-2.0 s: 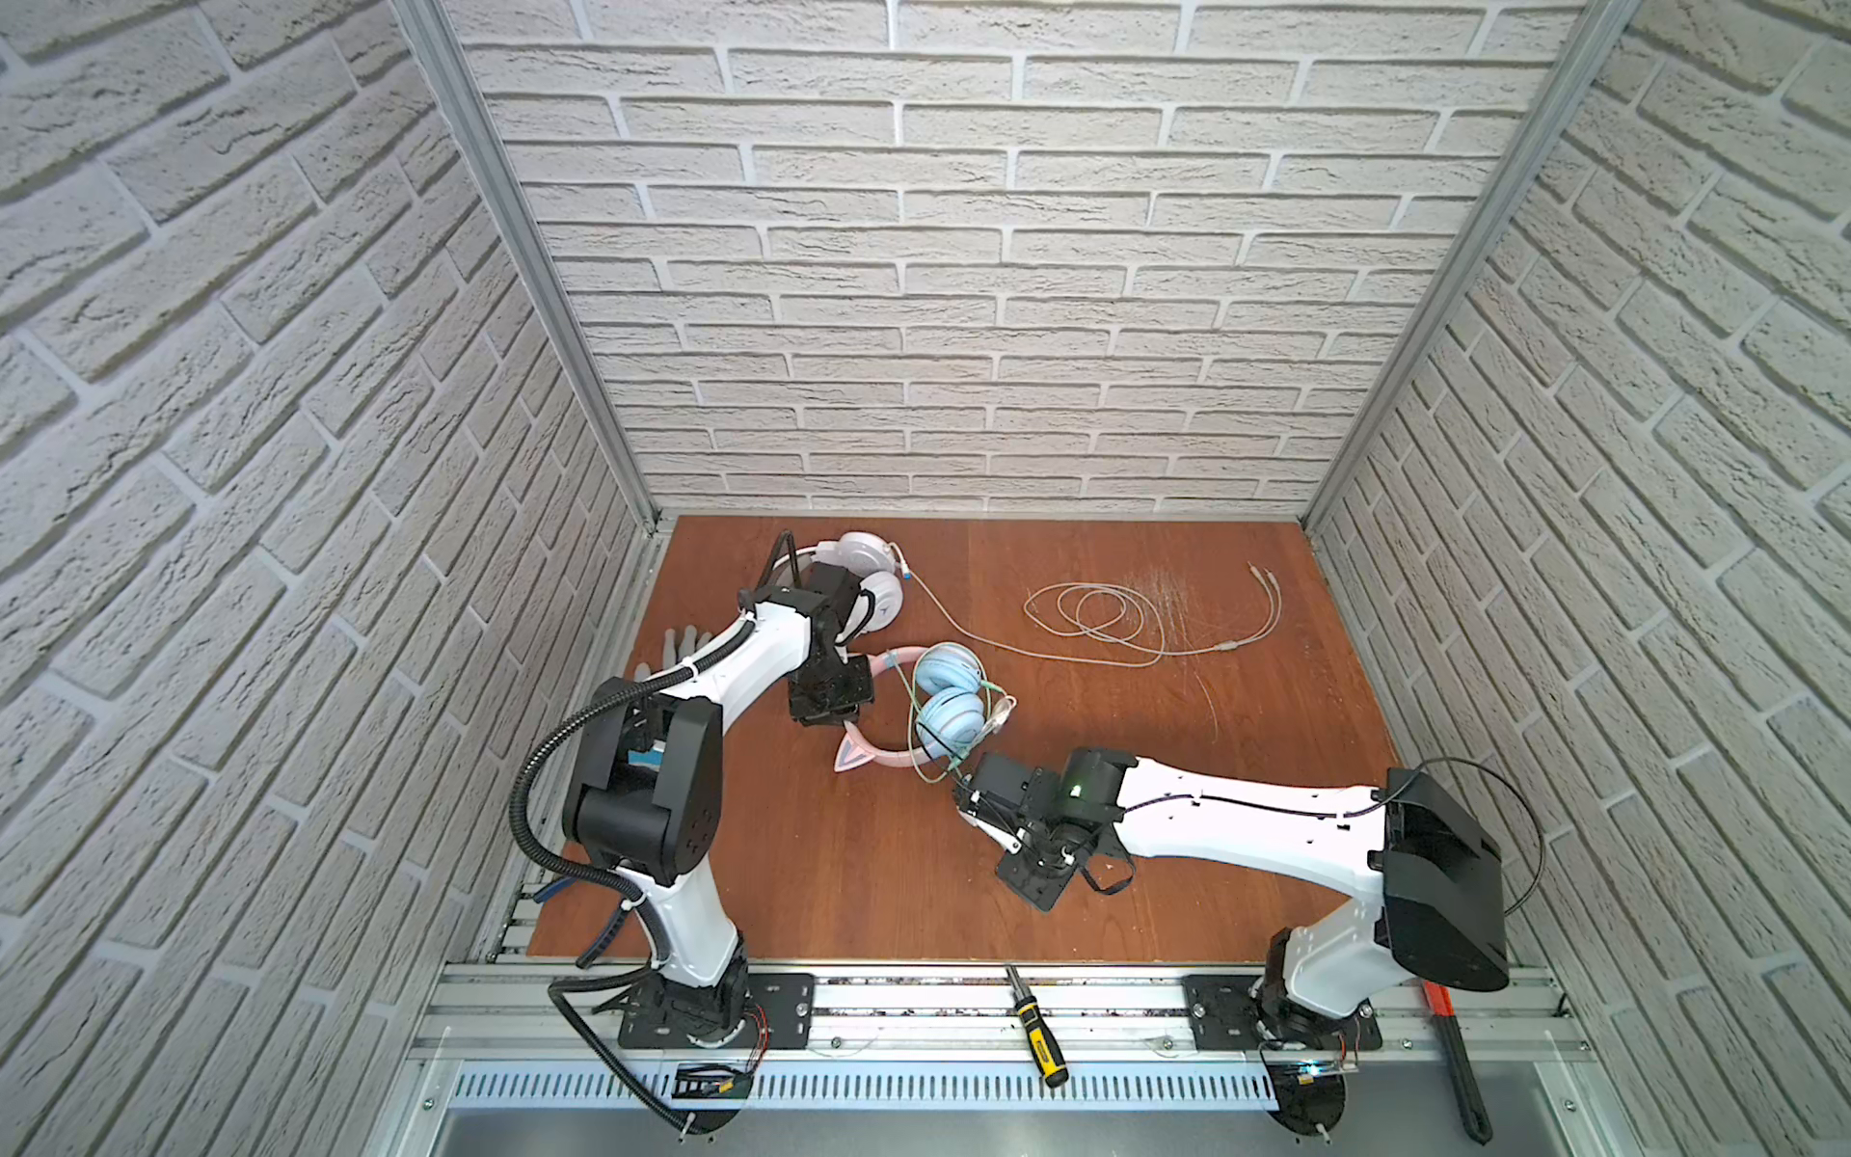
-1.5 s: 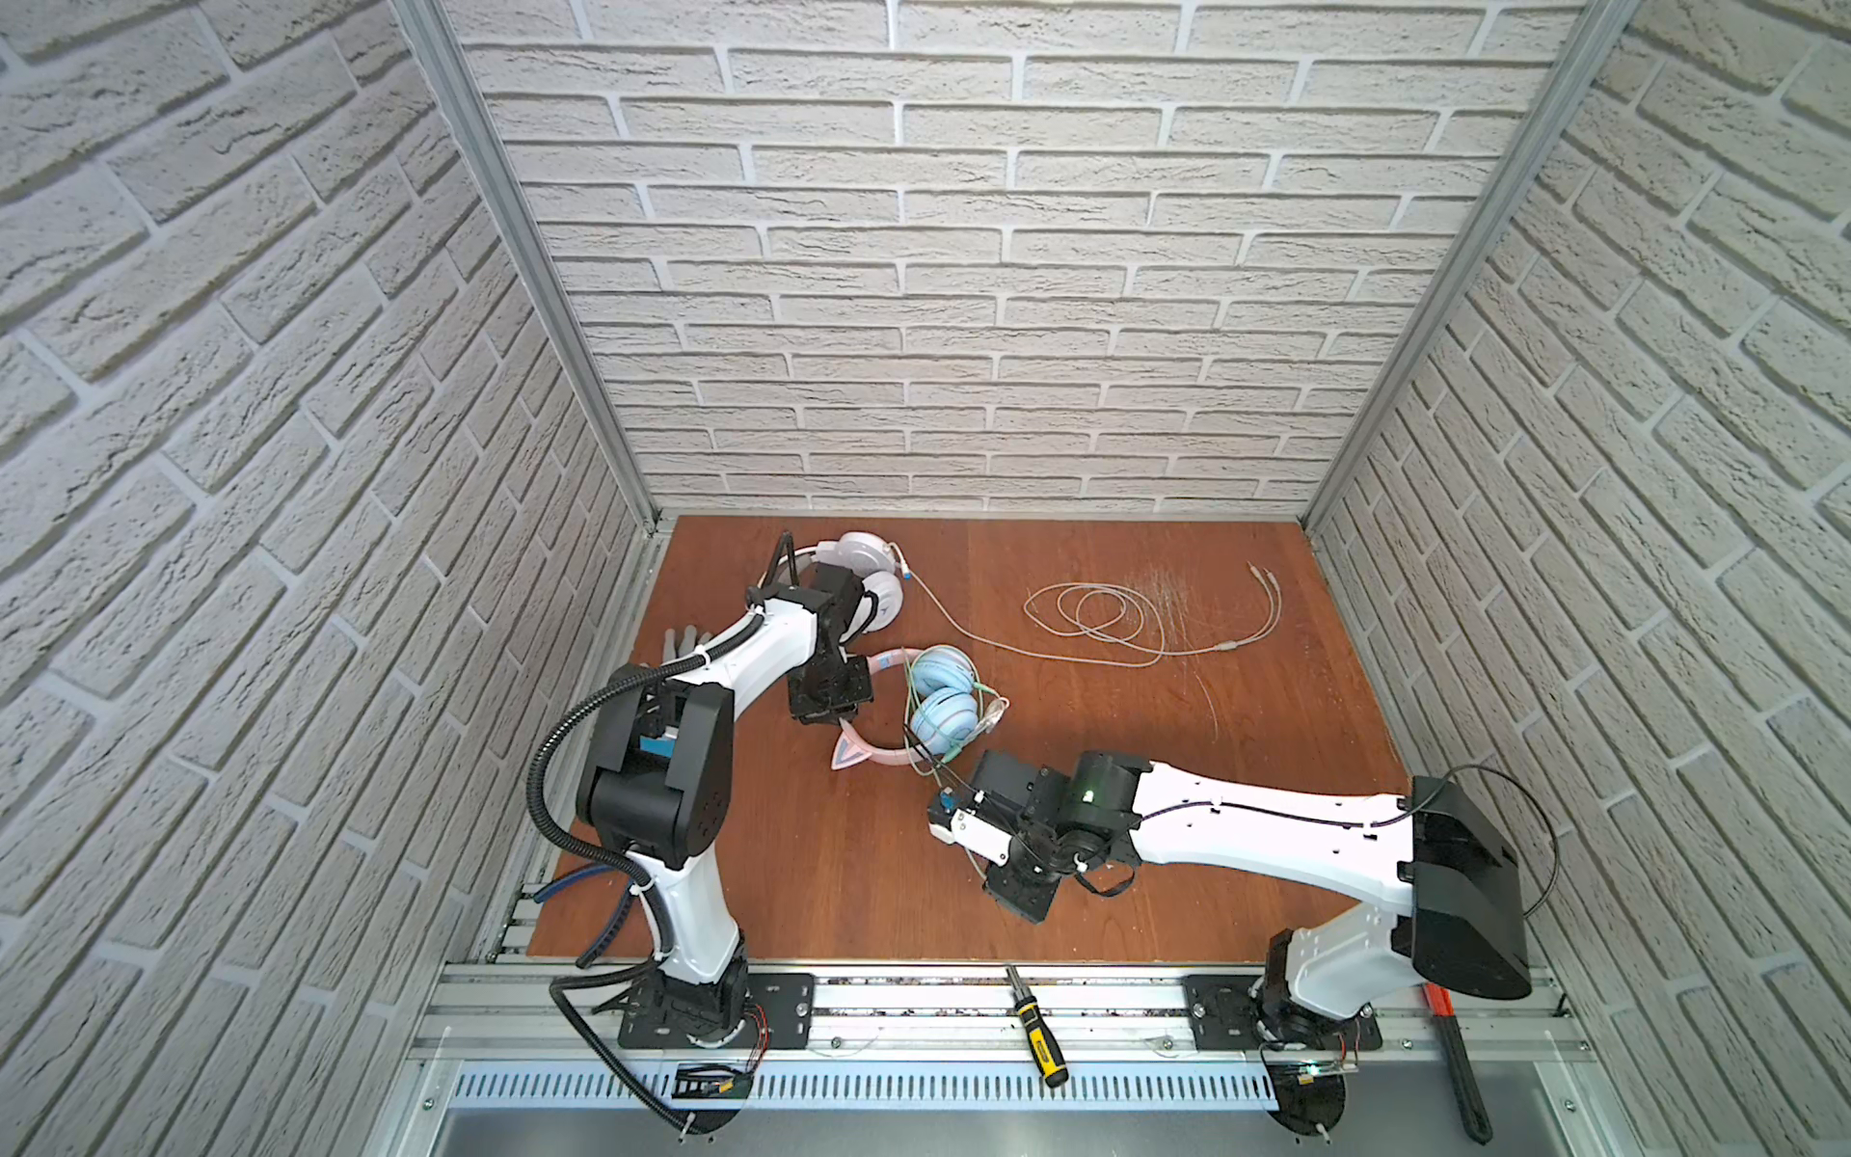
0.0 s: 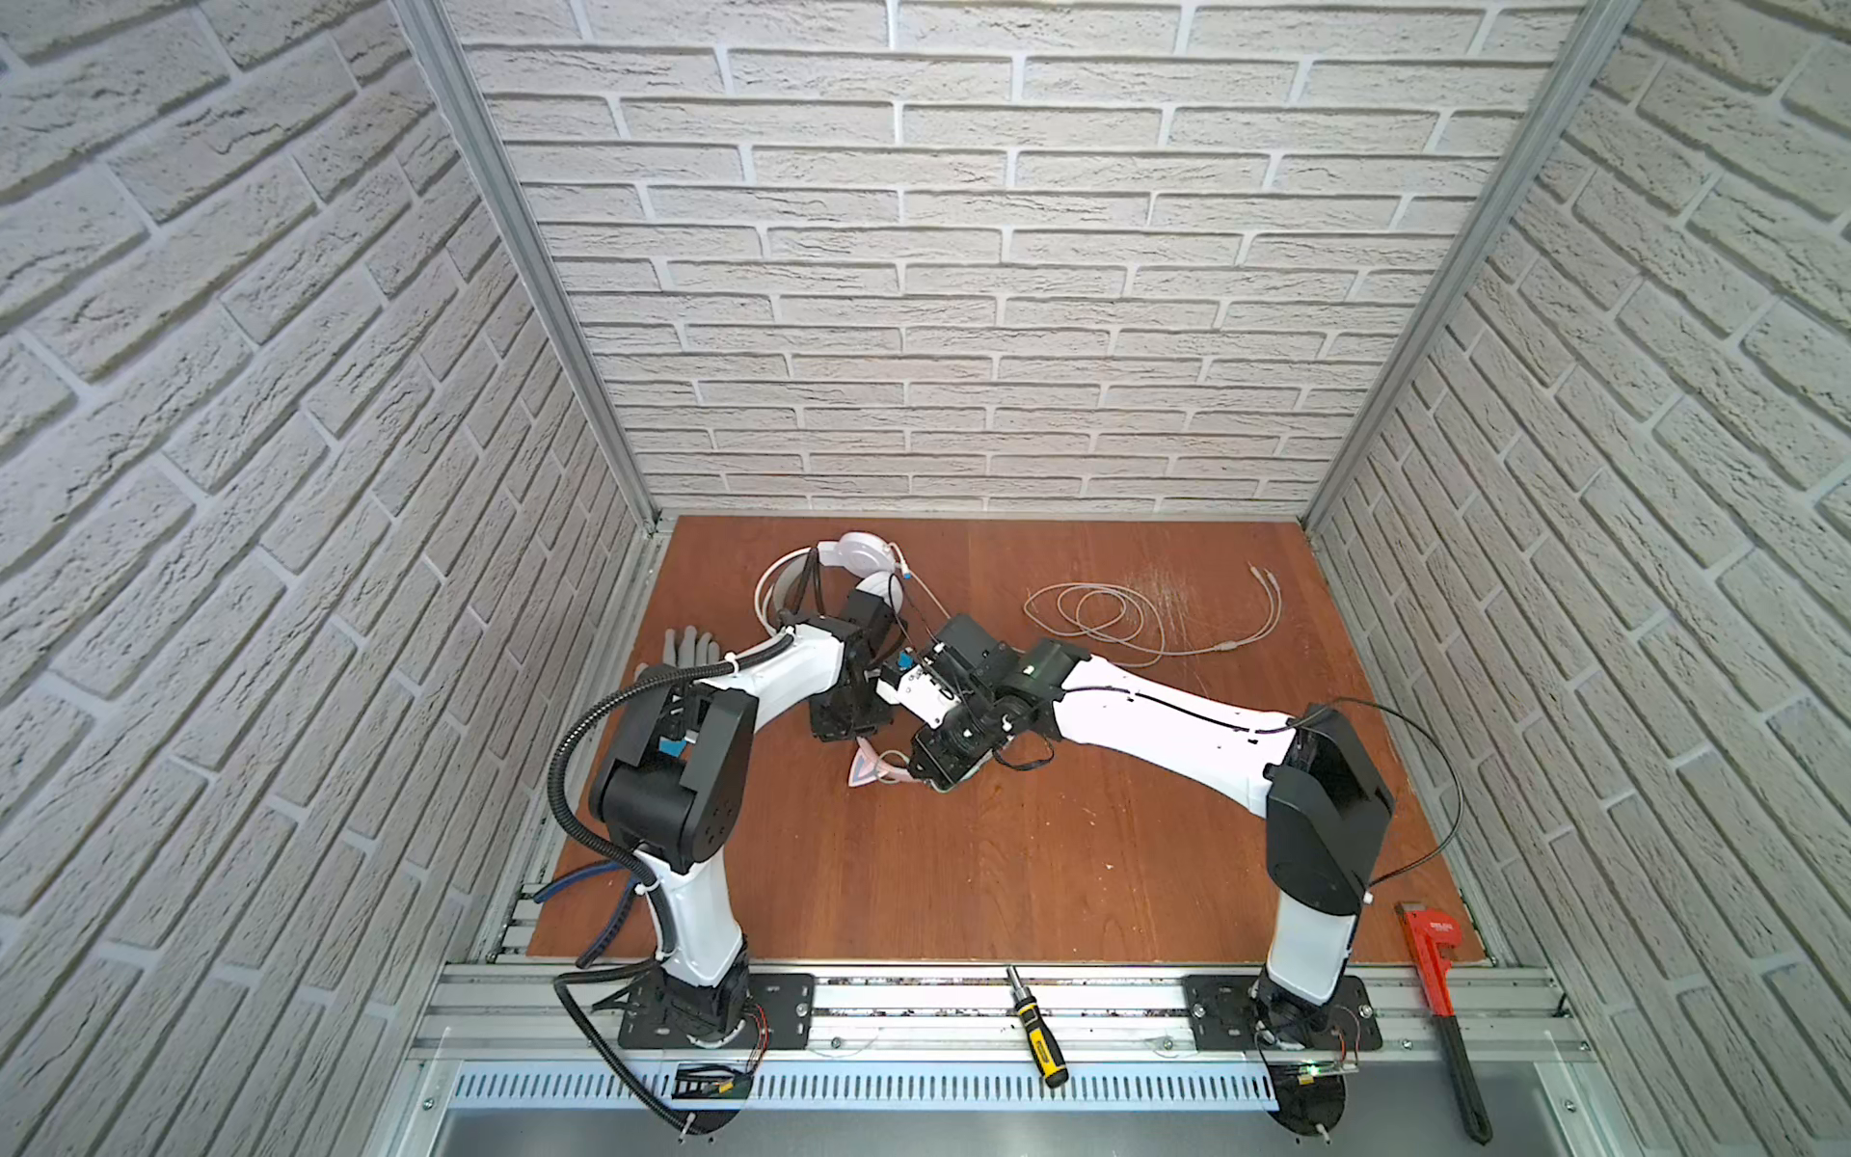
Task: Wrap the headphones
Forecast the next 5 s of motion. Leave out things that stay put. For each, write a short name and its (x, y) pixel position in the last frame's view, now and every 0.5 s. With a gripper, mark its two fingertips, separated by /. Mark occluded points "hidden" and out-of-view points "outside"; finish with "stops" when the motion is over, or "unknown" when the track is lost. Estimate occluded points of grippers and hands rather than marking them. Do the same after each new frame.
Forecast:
right gripper: (914, 769)/(923, 778) (940, 769)/(949, 778) (995, 779)/(1004, 788) (982, 738)/(990, 747) (954, 707)/(964, 714) (935, 710)/(947, 715) (927, 714)/(938, 720) (923, 710)/(939, 718) (928, 678)/(946, 696) (964, 655)/(979, 684) (995, 668)/(1010, 701)

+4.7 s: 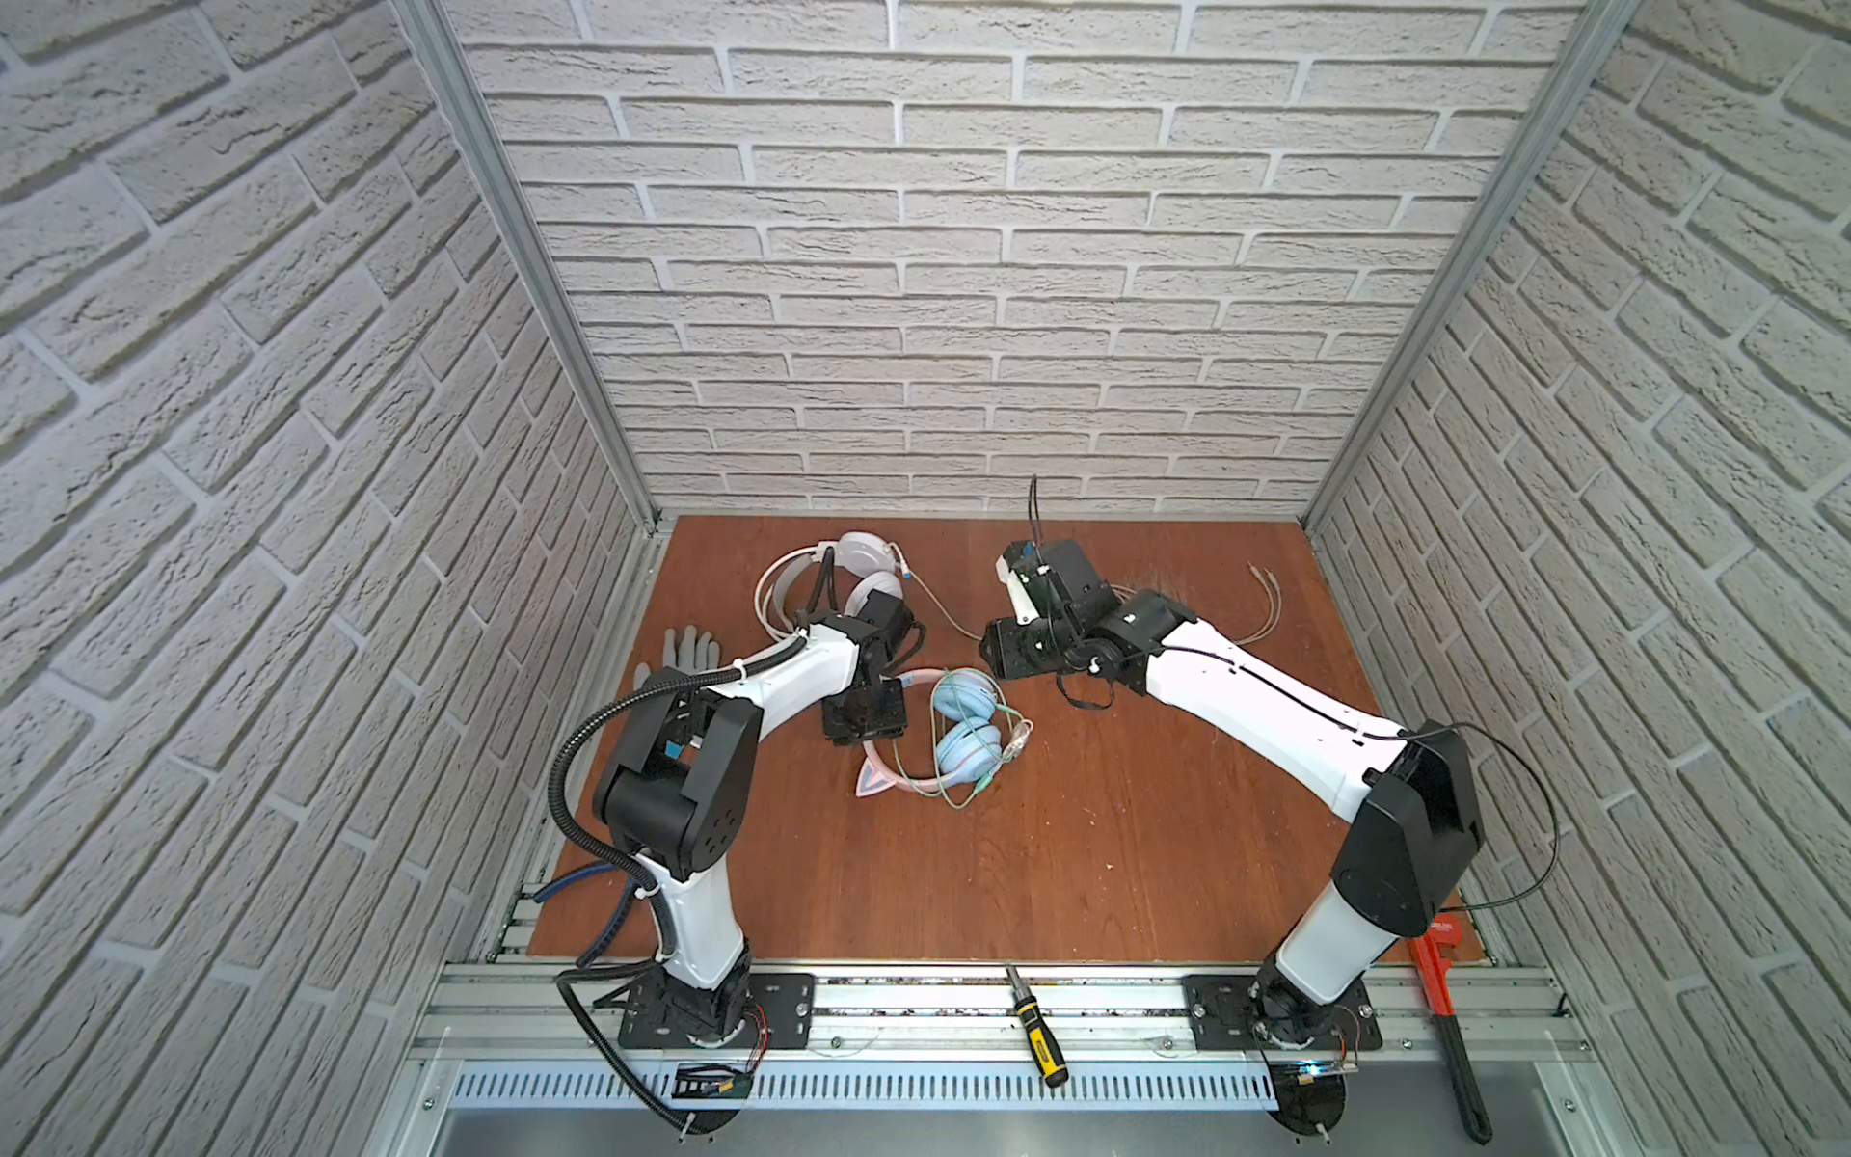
white wired headphones: (836, 590) (836, 590) (836, 590) (836, 590) (836, 590) (840, 594) (848, 600) (856, 603) (861, 605) (875, 585) (899, 542)
left gripper: (850, 738)/(888, 735) (831, 683)/(874, 676) (811, 628)/(860, 617) (758, 622)/(810, 608) (752, 622)/(799, 611) (759, 619)/(787, 612) (770, 618)/(785, 611) (778, 621)/(792, 613) (782, 622)/(797, 613) (793, 604)/(806, 594) (814, 562)/(823, 551)
right gripper: (980, 651)/(995, 683) (1003, 676)/(1017, 711) (1025, 701)/(1040, 739) (1030, 708)/(1044, 749) (1030, 709)/(1044, 749) (1033, 709)/(1047, 749) (1036, 709)/(1051, 749) (1038, 709)/(1052, 749) (1039, 708)/(1054, 748) (1033, 692)/(1048, 731) (1012, 659)/(1030, 693)

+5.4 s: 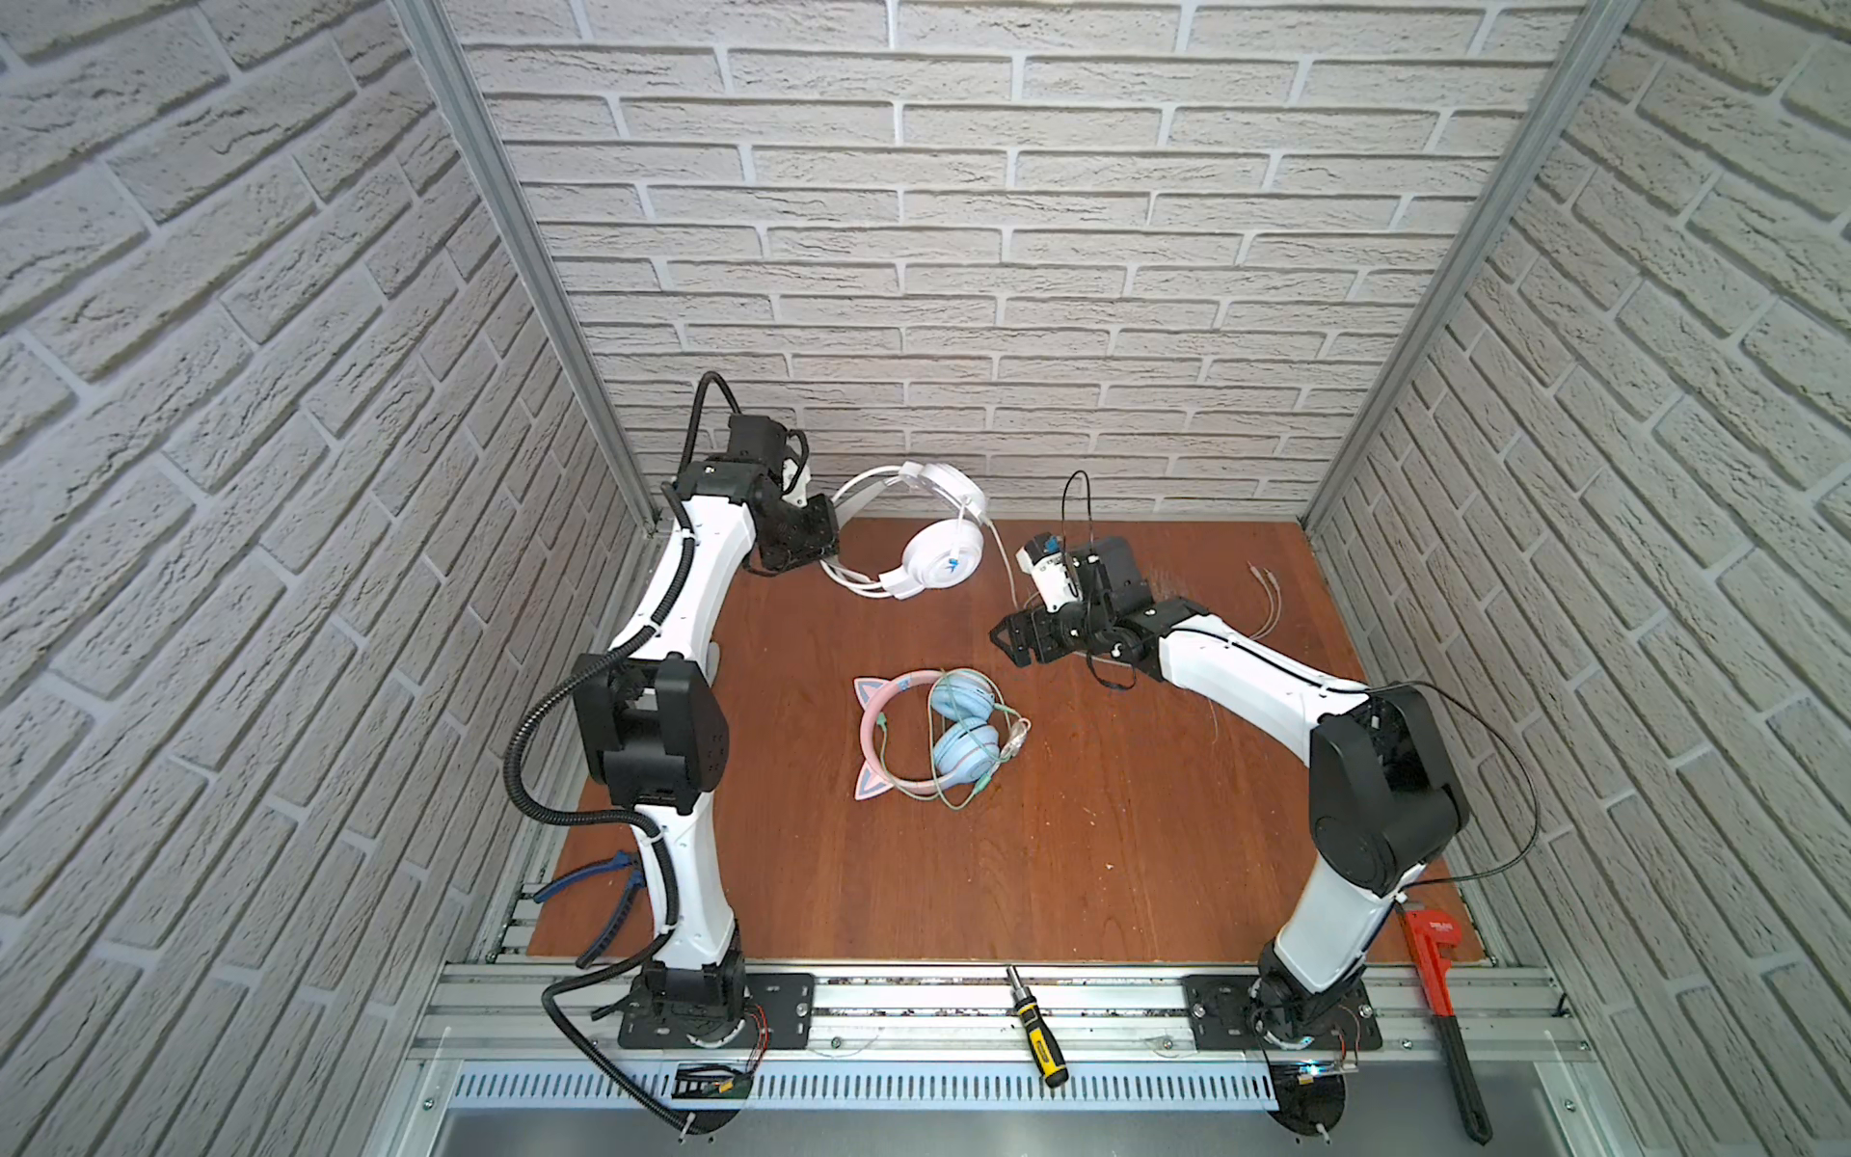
white wired headphones: (911, 529) (908, 503) (891, 489) (883, 488) (907, 510) (942, 546) (961, 581) (971, 612) (981, 623) (992, 636) (997, 644)
left gripper: (824, 550)/(833, 538) (819, 538)/(827, 526) (804, 531)/(813, 519) (799, 532)/(807, 520) (820, 544)/(830, 534) (855, 568)/(867, 559) (876, 589)/(888, 580) (889, 605)/(900, 597) (894, 609)/(906, 603) (902, 613)/(917, 607) (905, 621)/(919, 616)
right gripper: (989, 633)/(1012, 665) (1001, 642)/(1024, 665) (1020, 690)/(1031, 704) (1042, 698)/(1051, 707) (1044, 708)/(1053, 716) (1024, 704)/(1034, 713) (1010, 678)/(1022, 686) (1019, 653)/(1031, 661) (1027, 628)/(1038, 636) (1035, 593)/(1047, 602) (1029, 582)/(1040, 591)

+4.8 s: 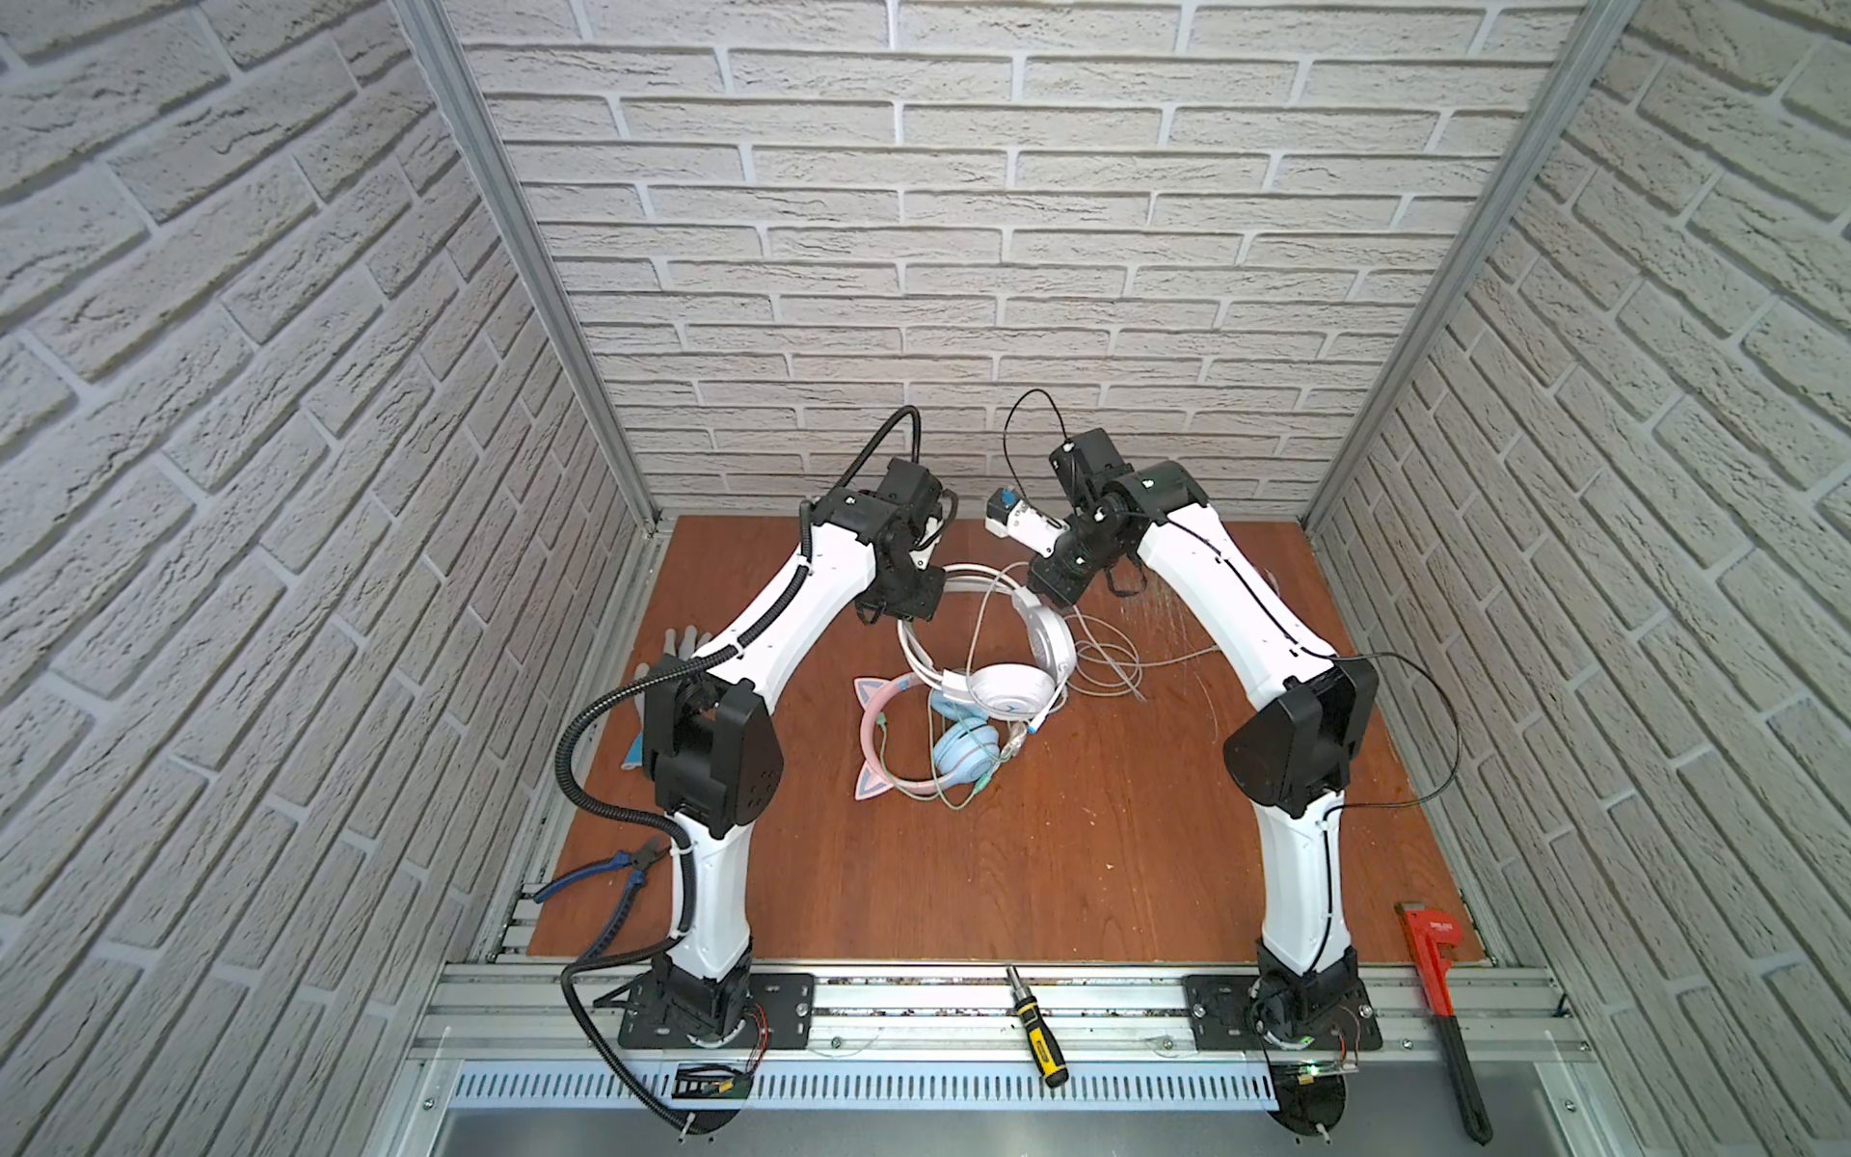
white wired headphones: (995, 642) (1001, 648) (989, 648) (981, 592) (971, 561) (959, 545) (948, 530) (952, 543) (966, 576) (980, 609) (1001, 626)
left gripper: (902, 619)/(917, 613) (908, 625)/(923, 619) (897, 633)/(908, 625) (888, 600)/(898, 590) (880, 582)/(888, 570) (871, 573)/(880, 562) (863, 565)/(871, 553) (869, 570)/(879, 559) (885, 584)/(897, 576) (902, 599)/(915, 592) (920, 606)/(934, 600)
right gripper: (1030, 584)/(1041, 593) (1027, 578)/(1038, 587) (1053, 622)/(1061, 631) (1036, 661)/(1043, 670) (1031, 686)/(1038, 694) (1034, 700)/(1042, 709) (1037, 714)/(1045, 723) (1042, 702)/(1052, 710) (1049, 671)/(1059, 680) (1056, 640)/(1067, 649) (1060, 607)/(1072, 616)

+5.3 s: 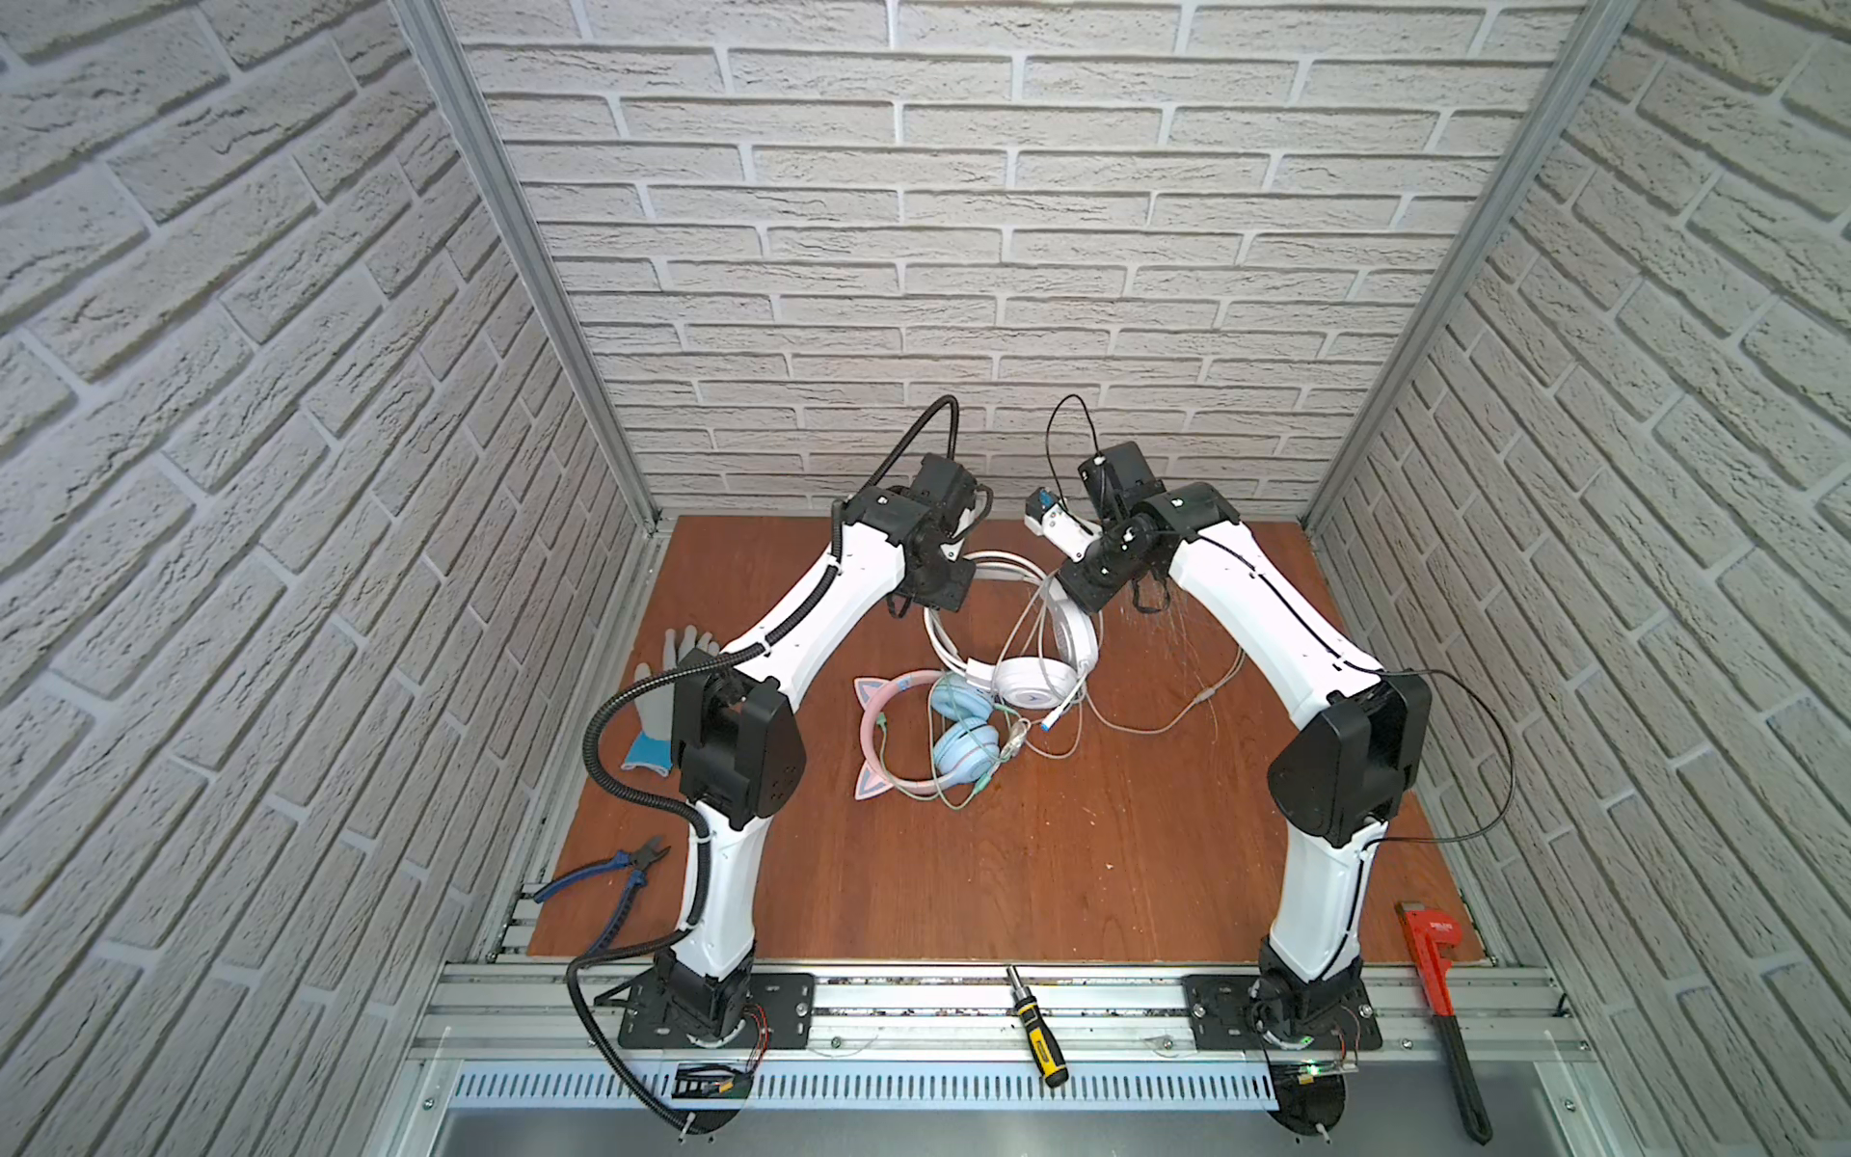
white wired headphones: (1015, 631) (1024, 639) (1030, 597) (1029, 569) (1027, 553) (1029, 550) (1028, 551) (1026, 554) (1022, 552) (1016, 535) (994, 514)
left gripper: (931, 607)/(946, 602) (940, 613)/(954, 607) (940, 586)/(951, 574) (939, 565)/(948, 551) (937, 552)/(946, 538) (939, 550)/(948, 535) (938, 550)/(947, 536) (936, 552)/(945, 537) (932, 554)/(941, 539) (926, 546)/(935, 531) (906, 537)/(915, 524)
right gripper: (1061, 587)/(1073, 596) (1079, 596)/(1090, 605) (1089, 623)/(1095, 632) (1069, 643)/(1075, 652) (1039, 659)/(1044, 668) (1042, 639)/(1048, 648) (1077, 636)/(1084, 645) (1118, 639)/(1126, 648) (1148, 650)/(1157, 658) (1129, 678)/(1138, 686) (1105, 695)/(1114, 703)

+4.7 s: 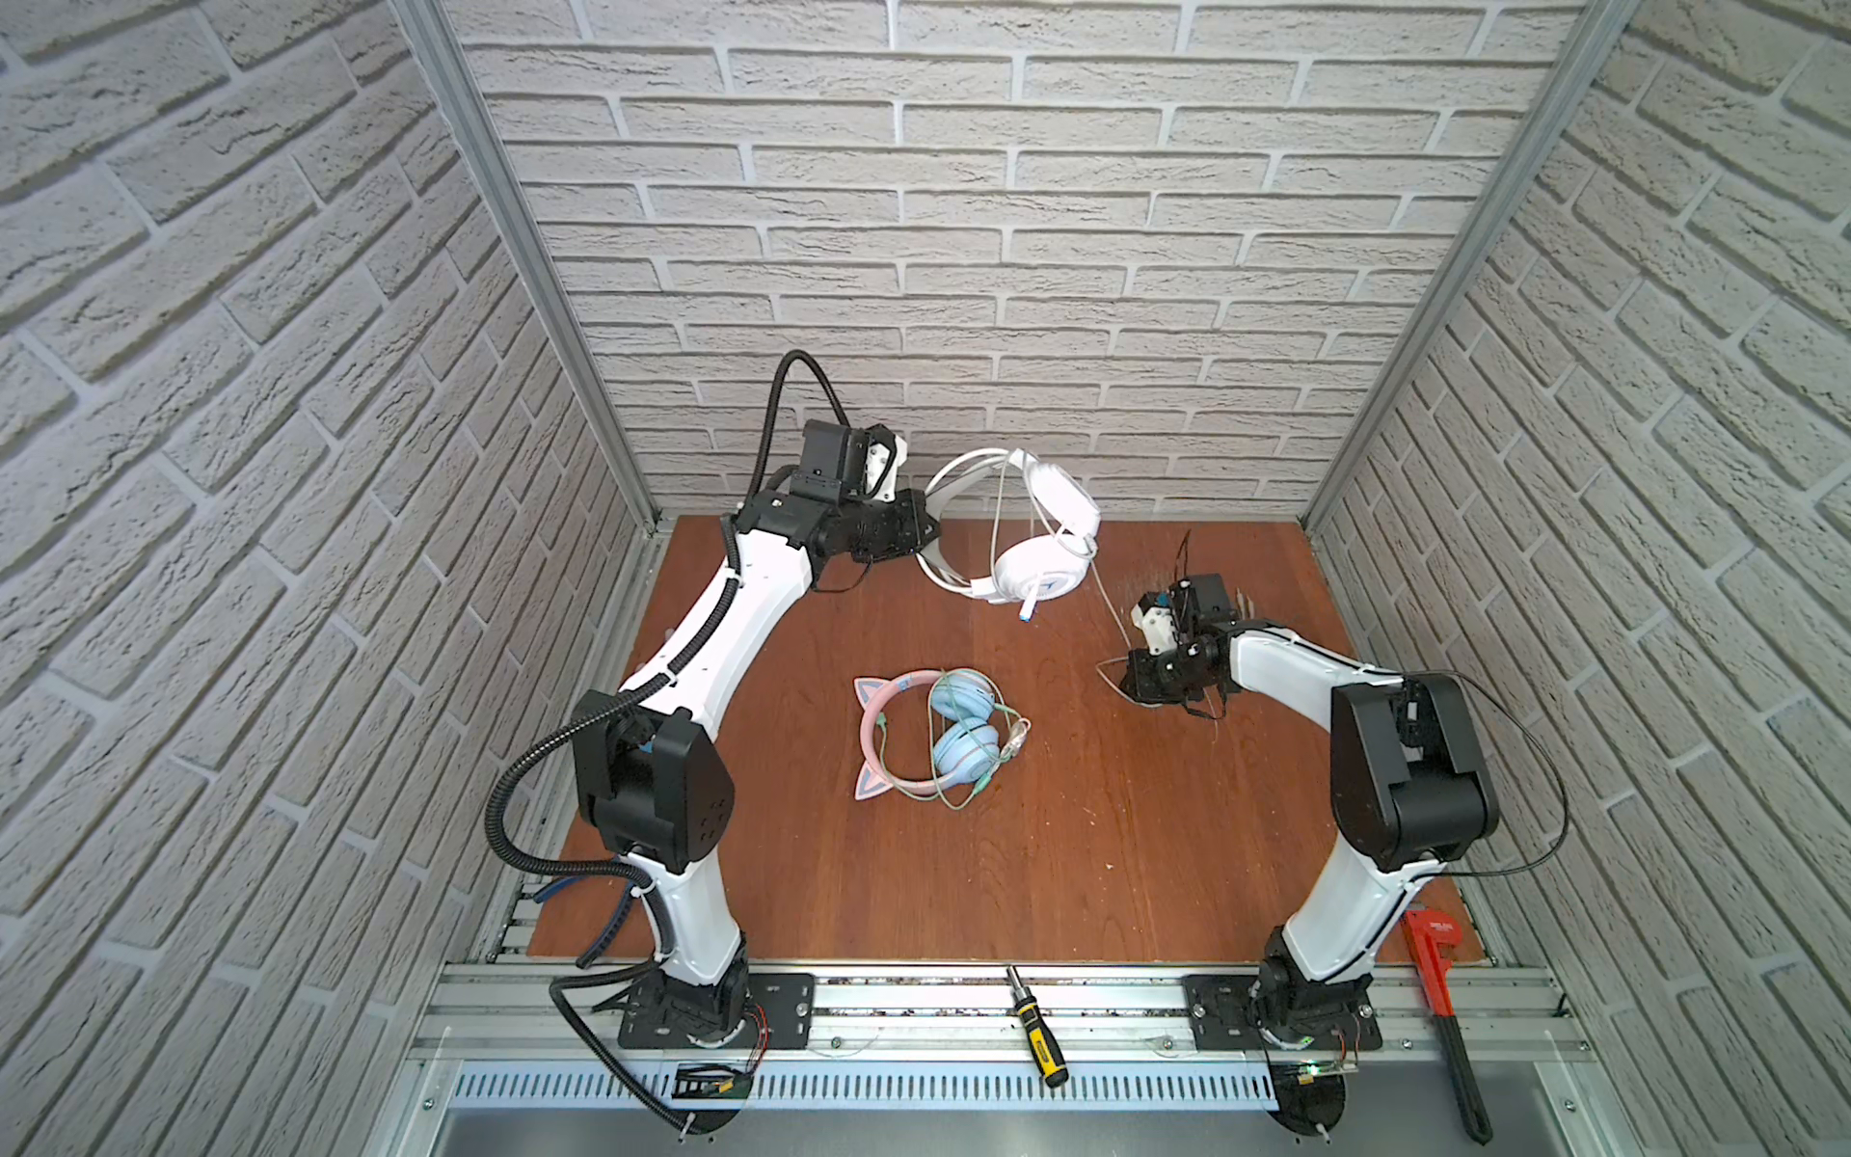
white wired headphones: (1015, 529) (984, 506) (980, 507) (997, 544) (1004, 584) (1010, 614) (1032, 630) (1045, 640) (1044, 625) (1041, 608) (1044, 602)
left gripper: (925, 541)/(934, 526) (896, 535)/(905, 522) (893, 541)/(903, 531) (913, 567)/(925, 558) (923, 589)/(935, 582) (929, 602)/(943, 596) (951, 611)/(966, 605) (962, 613)/(976, 607) (959, 604)/(971, 597) (953, 595)/(965, 585) (954, 591)/(966, 579)
right gripper: (1122, 686)/(1131, 694) (1096, 699)/(1105, 708) (1078, 701)/(1087, 710) (1067, 686)/(1076, 695) (1067, 655)/(1076, 664) (1075, 620)/(1086, 628) (1082, 594)/(1094, 603) (1095, 591)/(1107, 600) (1105, 625)/(1115, 633) (1107, 659)/(1114, 667) (1097, 671)/(1102, 679)

